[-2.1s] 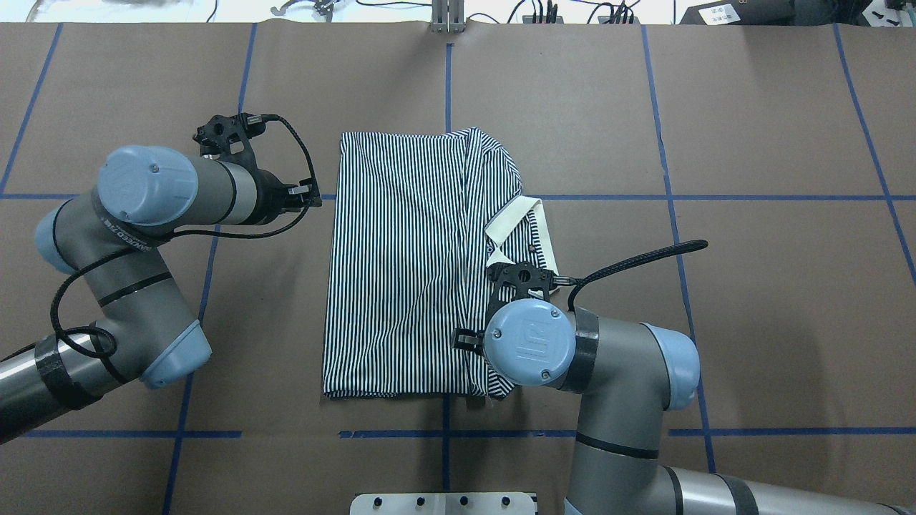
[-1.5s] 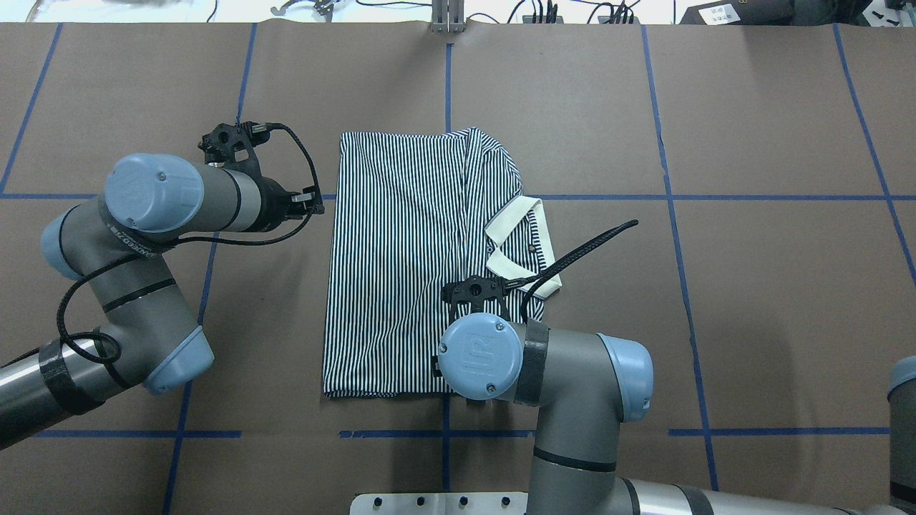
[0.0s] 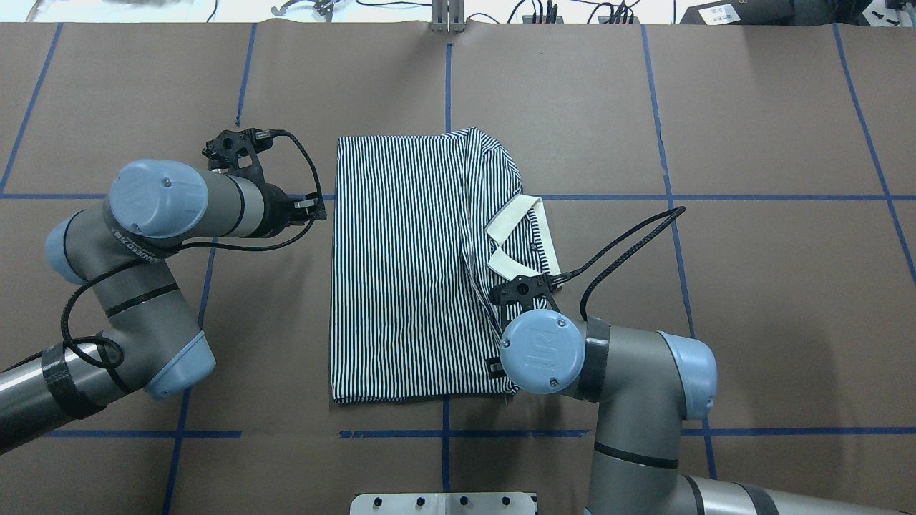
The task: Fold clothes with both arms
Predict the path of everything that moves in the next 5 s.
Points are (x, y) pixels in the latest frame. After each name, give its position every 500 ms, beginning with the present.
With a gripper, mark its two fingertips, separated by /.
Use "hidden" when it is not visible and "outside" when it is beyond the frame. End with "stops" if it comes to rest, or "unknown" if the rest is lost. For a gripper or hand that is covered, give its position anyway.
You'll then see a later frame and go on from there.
robot's right gripper: (512, 367)/(566, 354) (538, 368)/(594, 355) (497, 351)/(552, 339) (480, 332)/(532, 320) (505, 313)/(555, 298) (547, 303)/(599, 288) (524, 324)/(579, 325) (497, 349)/(541, 369) (500, 363)/(536, 382) (515, 371)/(518, 372) (514, 360)/(515, 360)

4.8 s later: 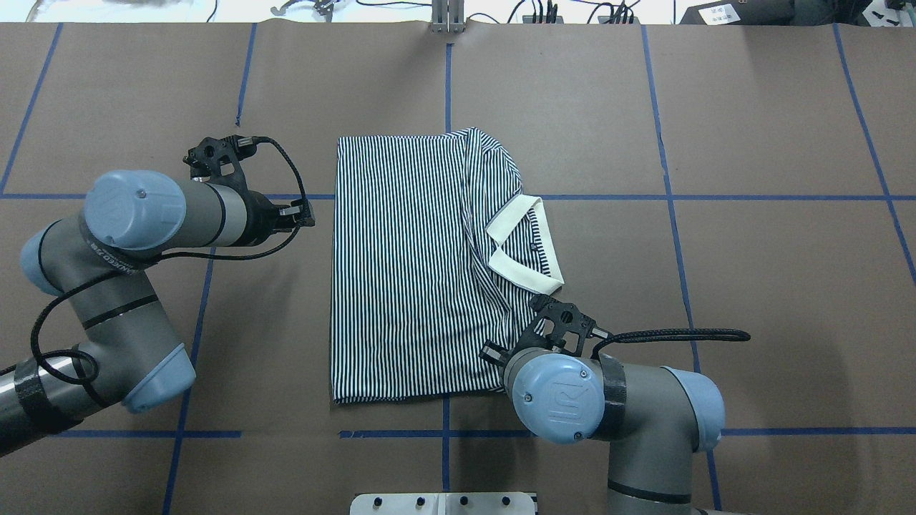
robot's left gripper: (291, 225)/(313, 219) (291, 225)/(312, 220) (289, 227)/(311, 221) (289, 227)/(311, 221) (289, 227)/(311, 221) (289, 227)/(311, 221) (289, 228)/(311, 222) (290, 228)/(311, 222) (290, 228)/(311, 221) (289, 228)/(311, 221) (300, 244)/(322, 236)
robot's right gripper: (515, 363)/(515, 363) (516, 358)/(517, 358) (519, 356)/(519, 356) (525, 346)/(525, 346) (521, 343)/(532, 349) (509, 340)/(537, 356) (508, 348)/(538, 363) (510, 353)/(539, 368) (512, 356)/(537, 368) (521, 359)/(523, 360) (518, 356)/(520, 357)

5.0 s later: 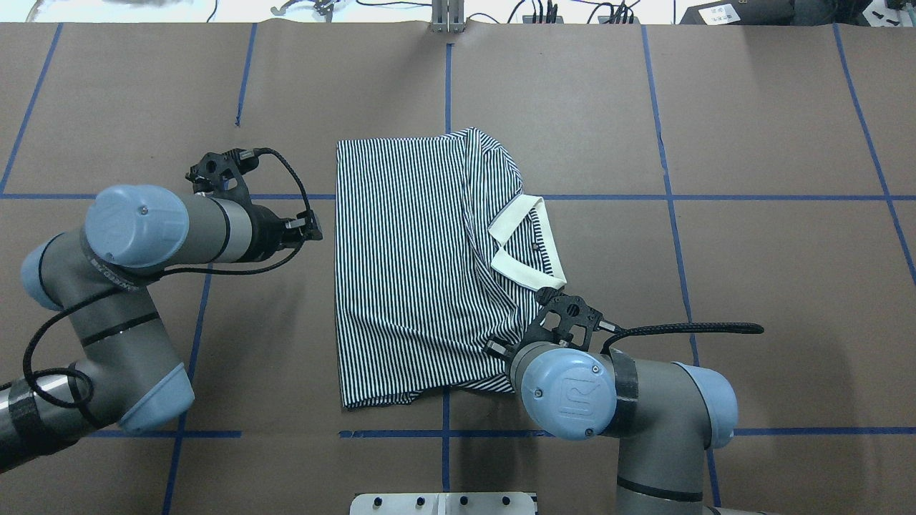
striped shirt with white collar: (438, 267) (439, 271) (439, 272) (439, 272) (439, 272) (439, 272) (441, 282) (446, 279) (453, 273) (458, 268) (457, 263)
robot's left gripper: (299, 242)/(321, 234) (325, 353)/(353, 339) (335, 407)/(363, 393) (344, 410)/(370, 397) (344, 409)/(366, 399) (352, 405)/(356, 403) (349, 408)/(350, 408) (348, 389)/(349, 389) (346, 268)/(347, 267) (353, 227)/(354, 226) (349, 167)/(360, 164)
robot's right gripper: (518, 356)/(520, 358) (523, 362)/(525, 364) (523, 364)/(525, 366) (523, 365)/(525, 366) (523, 365)/(525, 366) (523, 365)/(525, 366) (522, 375)/(524, 376) (542, 390)/(544, 392) (533, 292)/(535, 293) (526, 232)/(527, 233) (509, 148)/(528, 160)

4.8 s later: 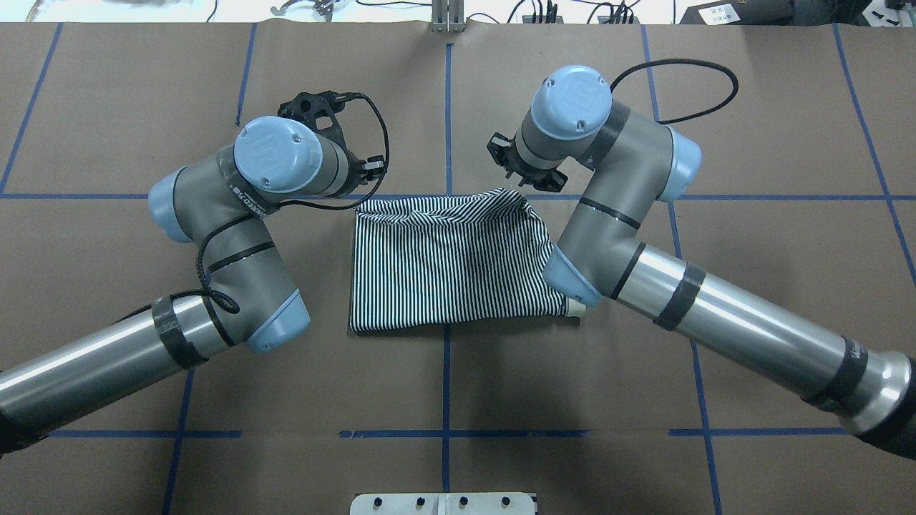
robot's left gripper: (357, 180)/(362, 179) (335, 164)/(356, 158) (310, 188)/(311, 188) (188, 163)/(201, 167) outside/(18, 131) outside outside outside outside outside outside
robot's right gripper: (511, 174)/(522, 180) (515, 129)/(555, 156) (584, 158)/(630, 183) (699, 176)/(750, 181) (828, 174)/(881, 171) (872, 185)/outside (864, 161)/(912, 150) (872, 149)/outside outside outside outside

